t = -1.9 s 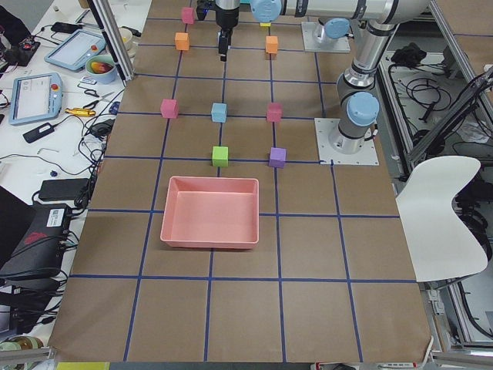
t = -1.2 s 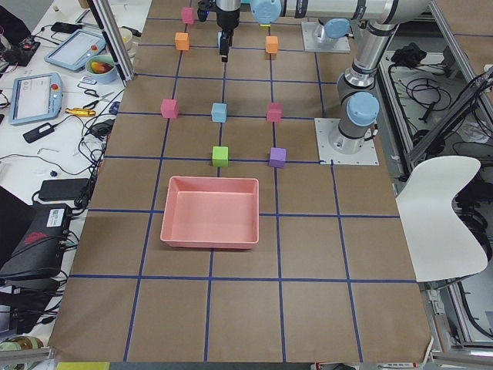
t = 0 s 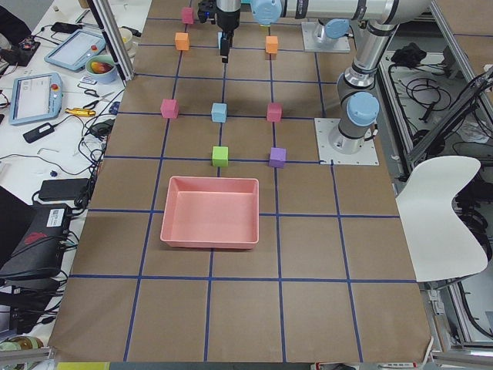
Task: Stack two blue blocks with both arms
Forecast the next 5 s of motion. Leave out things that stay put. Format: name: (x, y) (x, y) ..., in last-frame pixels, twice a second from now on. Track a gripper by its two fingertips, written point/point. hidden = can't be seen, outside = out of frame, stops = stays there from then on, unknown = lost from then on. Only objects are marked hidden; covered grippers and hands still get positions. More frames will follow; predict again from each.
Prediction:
light blue block: (225, 40) hidden hidden hidden (206, 49) (208, 56) (210, 68) (211, 72) (210, 72) (210, 72) hidden
right gripper: (225, 62)/(225, 56) (225, 62)/(225, 56) (225, 62)/(225, 56) (225, 62)/(225, 56) (225, 62)/(225, 56) (225, 62)/(225, 56) (225, 62)/(225, 56) (223, 71)/(223, 64) (219, 83)/(220, 76) (216, 96)/(216, 88) (216, 105)/(216, 98)
left gripper: (223, 43)/(223, 37) (222, 41)/(222, 36) (221, 40)/(221, 34) (215, 43)/(215, 38) (206, 48)/(206, 43) (204, 58)/(205, 52) (206, 70)/(207, 63) (208, 74)/(209, 67) (210, 74)/(210, 67) stops

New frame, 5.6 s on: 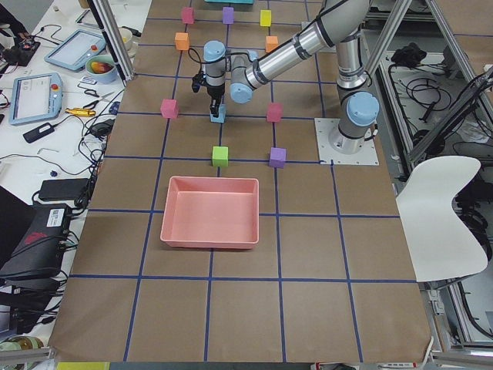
light blue block: (218, 113) (214, 93) (209, 73) (206, 61) stops
right gripper: (216, 117)/(216, 109) (211, 97)/(212, 90) (207, 77)/(208, 70) (204, 65)/(205, 58) (206, 66)/(206, 59) (207, 67)/(207, 60) (207, 68)/(207, 59) (203, 66)/(203, 58) (204, 64)/(204, 56) (212, 62)/(212, 55) (219, 59)/(219, 53)

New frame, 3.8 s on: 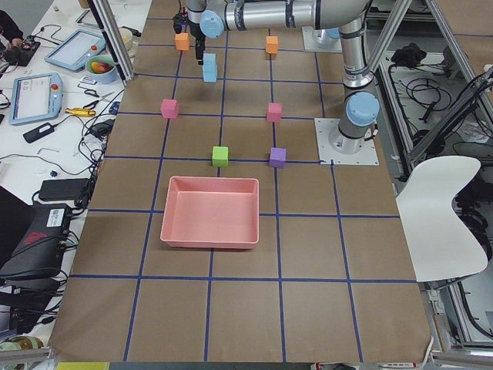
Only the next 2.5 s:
right gripper: (200, 65)/(200, 57) (208, 63)/(208, 55) (216, 60)/(216, 54) (223, 59)/(223, 52) stops

